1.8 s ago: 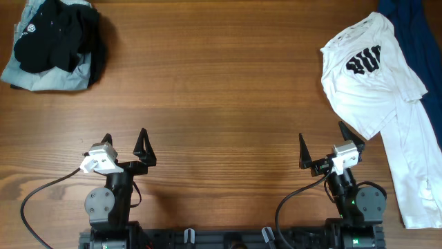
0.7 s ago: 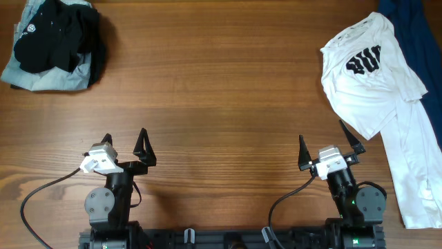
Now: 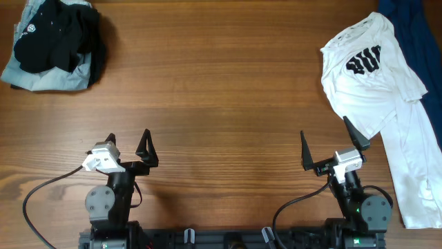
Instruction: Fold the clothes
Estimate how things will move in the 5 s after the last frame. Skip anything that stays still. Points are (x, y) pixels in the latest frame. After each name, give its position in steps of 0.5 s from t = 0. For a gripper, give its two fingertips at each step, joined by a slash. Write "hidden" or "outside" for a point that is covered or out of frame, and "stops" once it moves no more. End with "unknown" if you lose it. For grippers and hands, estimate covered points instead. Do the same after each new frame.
white t-shirt with black lettering: (387, 109) (387, 109) (387, 109) (387, 109) (339, 115) (291, 122) (254, 122) (263, 102) (267, 93) stops
robot's left gripper: (112, 135)/(145, 131) (113, 116)/(148, 109) (123, 97)/(154, 87) (123, 93)/(154, 83) (98, 72)/(117, 64) (66, 93)/(86, 80) (124, 85)/(151, 80) (123, 81)/(150, 77) (135, 123)/(160, 117) (165, 141)/(179, 136) (168, 133)/(170, 132)
robot's right gripper: (302, 129)/(343, 116) (295, 90)/(333, 72) (292, 57)/(325, 50) (317, 77)/(343, 84) (282, 63)/(282, 63) (228, 104)/(256, 96) (277, 98)/(291, 98) outside (283, 49)/(323, 47) (280, 66)/(317, 65) (279, 65)/(317, 64)

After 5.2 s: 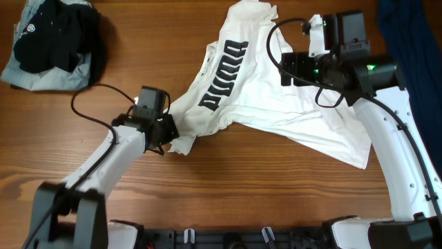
white t-shirt with black lettering: (267, 93) (266, 93) (268, 92) (269, 91) (261, 92) (212, 96) (212, 96) (220, 93) stops
robot's left gripper: (167, 131)/(167, 131) (150, 128)/(152, 127) (163, 154)/(182, 150) (166, 137)/(179, 135) (168, 105)/(168, 105) (109, 76)/(109, 76) (109, 79)/(110, 79) (110, 82)/(110, 82) stops
robot's right gripper: (280, 67)/(316, 66) (284, 86)/(316, 86) (281, 83)/(317, 82) (281, 81)/(316, 80) (290, 103)/(326, 105) (266, 135)/(290, 133) (272, 137)/(272, 137) (308, 93)/(315, 96) (290, 116)/(308, 118) (292, 124)/(301, 124) (294, 127)/(302, 127)

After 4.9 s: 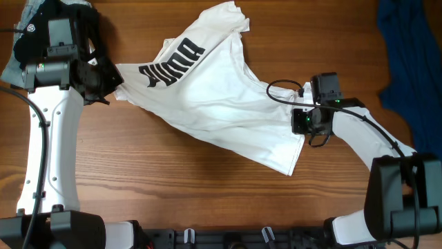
white t-shirt with black lettering: (220, 94) (220, 94) (215, 93) (189, 88) (181, 86) (203, 90) (224, 93) (227, 75) (225, 84) (224, 91) (224, 91)
robot's left gripper: (110, 83)/(110, 82) (110, 83)/(110, 82) (110, 83)/(110, 82) (90, 57)/(90, 57) (20, 74)/(20, 74) (58, 63)/(58, 63) outside outside (136, 55)/(136, 55) (128, 85)/(143, 80) (99, 62)/(135, 50)
robot's right gripper: (294, 126)/(302, 127) (293, 129)/(304, 129) (299, 129)/(299, 129) (321, 74)/(322, 74) outside outside outside outside (327, 50)/(328, 50) (320, 69)/(326, 70) (330, 46)/(356, 50)

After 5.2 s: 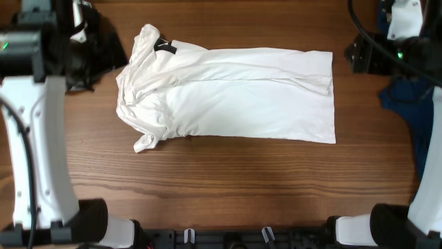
robot's left gripper: (82, 73)/(124, 57) (104, 142)/(134, 122) (124, 166)/(150, 150) (135, 145)/(139, 142) (123, 139)/(146, 128) (128, 142)/(147, 135) (135, 128)/(142, 125) (136, 142)/(136, 142) (136, 123)/(136, 123) (137, 117)/(137, 117) (137, 118)/(137, 118)
robot's right gripper: (345, 54)/(375, 57) (322, 104)/(349, 111) (317, 107)/(343, 114) (317, 104)/(343, 111) (317, 102)/(343, 109) (317, 101)/(343, 109) (317, 101)/(343, 109) (318, 105)/(342, 111) (312, 128)/(328, 134) (314, 140)/(328, 148) (326, 143)/(327, 144)

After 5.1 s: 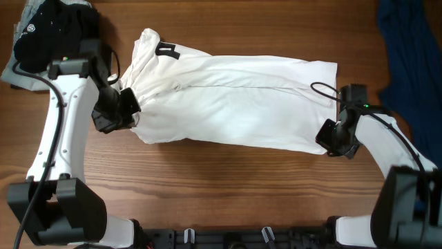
white t-shirt with black lettering: (225, 97) (222, 99) (220, 98) (215, 92) (214, 91) (214, 91) (214, 91) (213, 92) stops
robot's left gripper: (133, 124)/(133, 124) (125, 116)/(125, 116) (127, 99)/(128, 99) (124, 77)/(124, 77) (122, 73)/(122, 72) (104, 92)/(128, 72) (102, 101)/(127, 81) (102, 107)/(128, 88) (103, 108)/(128, 89) (102, 108)/(128, 88) (126, 91)/(153, 81)
robot's right gripper: (328, 148)/(329, 148) (334, 129)/(334, 130) (325, 120)/(325, 120) (327, 95)/(327, 95) (321, 88)/(322, 88) (320, 90)/(347, 102) (323, 100)/(324, 100) (347, 88)/(348, 88) (262, 84)/(263, 84) (224, 81)/(246, 75) (243, 84)/(268, 81)

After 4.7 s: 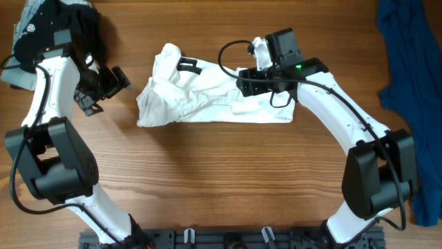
white t-shirt with black lettering: (211, 93) (211, 93) (205, 96) (199, 99) (218, 97) (234, 95) (237, 96) (236, 97) (236, 98) (240, 97) (241, 97)
robot's left gripper: (102, 107)/(128, 88) (138, 91)/(164, 85) (161, 88)/(173, 87) (147, 100)/(148, 100) (189, 82)/(189, 82) (237, 81)/(237, 81) (237, 82)/(267, 81) (123, 47)/(155, 29) (124, 50)/(156, 33) stops
robot's right gripper: (238, 83)/(260, 79) (244, 85)/(270, 81) (248, 85)/(271, 82) (258, 93)/(259, 93) (252, 94)/(252, 94) (276, 65)/(276, 65) (316, 45)/(317, 45) (244, 100)/(262, 99) (259, 101)/(264, 101) (260, 101)/(260, 101) (278, 91)/(297, 92)

